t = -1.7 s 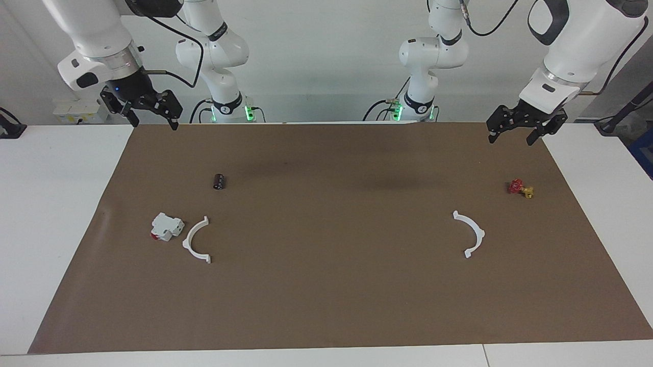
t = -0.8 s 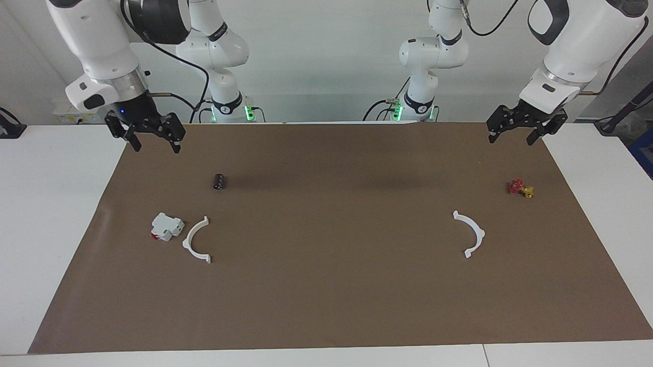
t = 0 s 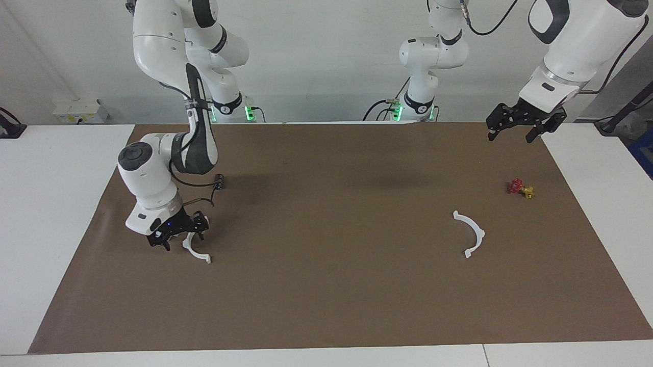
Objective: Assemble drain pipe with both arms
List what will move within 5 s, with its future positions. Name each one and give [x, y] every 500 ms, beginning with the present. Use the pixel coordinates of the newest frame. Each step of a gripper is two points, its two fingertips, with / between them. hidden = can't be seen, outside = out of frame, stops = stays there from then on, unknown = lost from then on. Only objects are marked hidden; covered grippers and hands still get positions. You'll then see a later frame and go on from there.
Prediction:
white half-ring pipe clamp: [196, 240] [208, 237] [220, 235] [232, 232] [301, 217] [325, 211] [330, 210] stops
white half-ring pipe clamp: [470, 233] [470, 233] [470, 233] [470, 233] [470, 233] [470, 233] [470, 233] [470, 233] [467, 232] [462, 231] [443, 227]
robot's left gripper: [494, 138]/[529, 139] [495, 136]/[531, 138] [491, 137]/[526, 139] [492, 137]/[527, 139] [486, 154]/[519, 156] [476, 195]/[507, 195] [474, 225]/[503, 224] [472, 231]/[495, 231] [473, 231]/[490, 231] [479, 233]/[485, 233] [446, 230]/[452, 229]
robot's right gripper: [170, 248]/[201, 238] [177, 249]/[199, 240] [185, 247]/[192, 244] [217, 242]/[224, 240] [301, 215]/[307, 215] [311, 214]/[317, 214] [321, 213]/[327, 213] [321, 214]/[328, 213] [311, 211]/[339, 209] [243, 203]/[275, 205] [171, 176]/[206, 180]

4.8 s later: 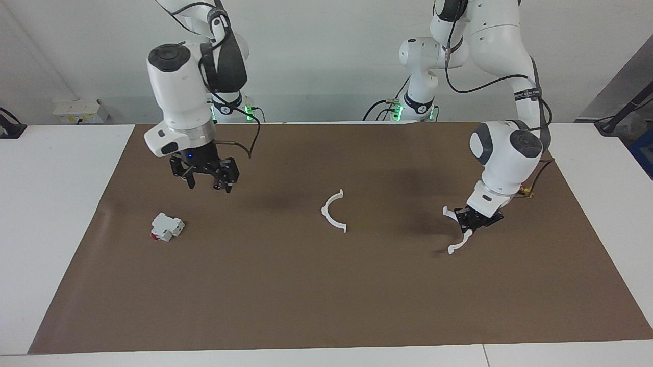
white half-ring pipe clamp: [458, 229] [412, 221] [365, 213] [360, 212] [357, 211] stops
robot's left gripper: [464, 230]/[470, 230] [407, 225]/[413, 224] [370, 213]/[376, 212] [364, 210]/[370, 209] [362, 210]/[368, 209] [361, 209]/[367, 208] [360, 210]/[365, 209] [357, 211]/[367, 209] [354, 209]/[375, 207] [412, 196]/[442, 194] [463, 175]/[492, 175]
robot's right gripper: [192, 185]/[225, 189] [147, 153]/[183, 158] [141, 129]/[177, 133] stops

